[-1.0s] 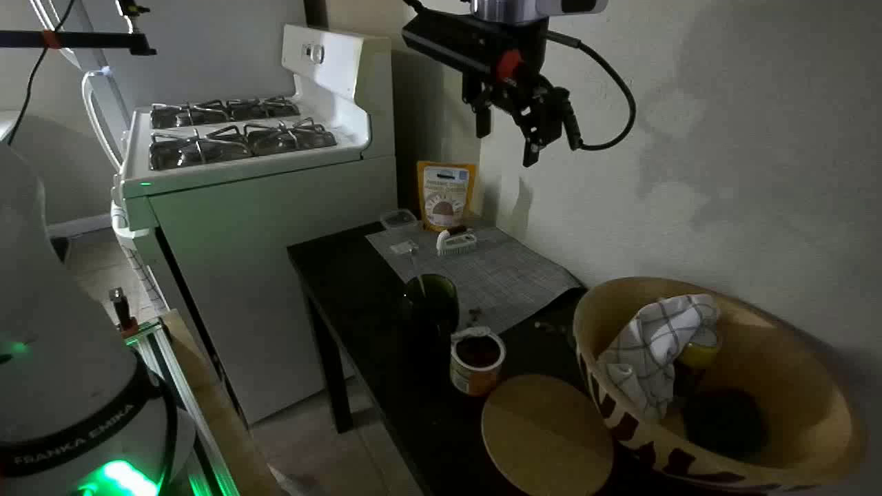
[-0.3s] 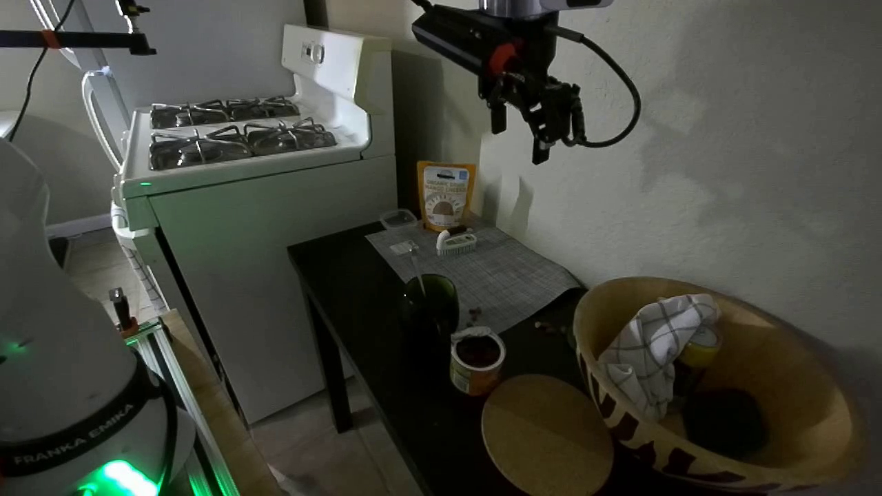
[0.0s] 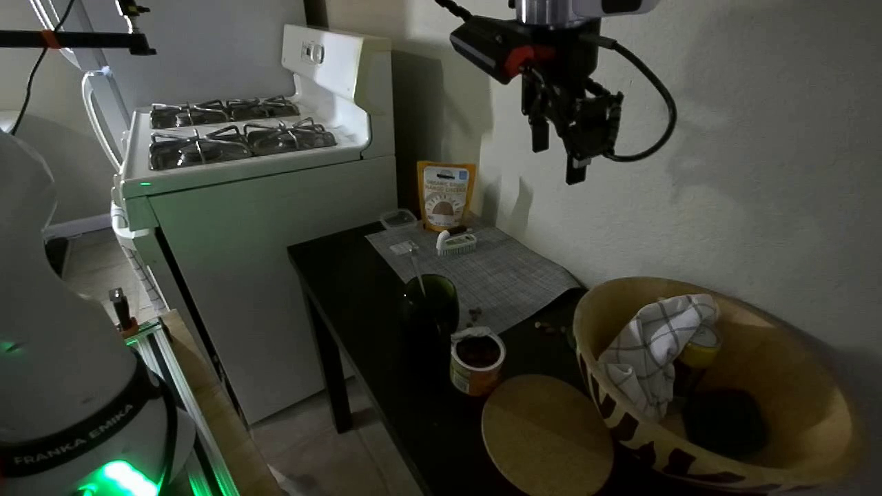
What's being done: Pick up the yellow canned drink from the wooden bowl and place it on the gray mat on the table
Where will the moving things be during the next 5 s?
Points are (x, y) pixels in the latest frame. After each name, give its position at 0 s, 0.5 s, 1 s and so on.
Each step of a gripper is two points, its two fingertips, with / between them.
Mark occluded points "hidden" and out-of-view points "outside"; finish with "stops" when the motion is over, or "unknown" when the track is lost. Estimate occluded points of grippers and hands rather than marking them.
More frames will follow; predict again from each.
gripper: (577, 182)/(543, 153) (688, 296)/(651, 247) (781, 377)/(754, 315) (736, 375)/(733, 320) (717, 376)/(734, 334) (720, 375)/(740, 338) (707, 377)/(728, 345) (704, 369)/(725, 338) (688, 354)/(707, 325) (685, 357)/(699, 338) (691, 359)/(703, 339)

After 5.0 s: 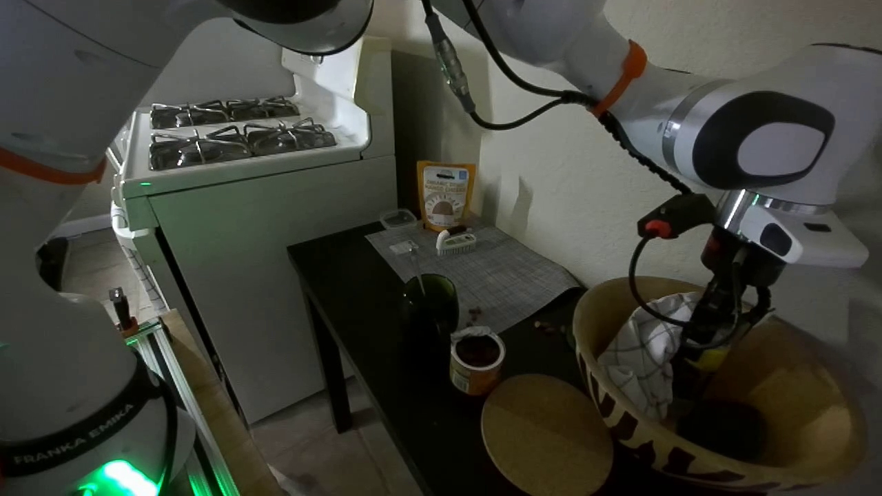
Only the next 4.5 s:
yellow drink can: (695, 369) (727, 322) (660, 234) (576, 190) (527, 200) (500, 216) (496, 238) (497, 247) (497, 256) (498, 260)
white checkered towel: (648, 351) (659, 360) stops
dark green sponge: (721, 431) (698, 431) (690, 431) stops
gripper: (691, 359)/(703, 339) (745, 316)/(746, 293) (686, 201)/(678, 185) (534, 164)/(525, 153) (504, 177)/(493, 168) (517, 201)/(505, 188) (504, 228)/(492, 213) (503, 247)/(492, 232) (509, 247)/(495, 228) (512, 209)/(491, 190)

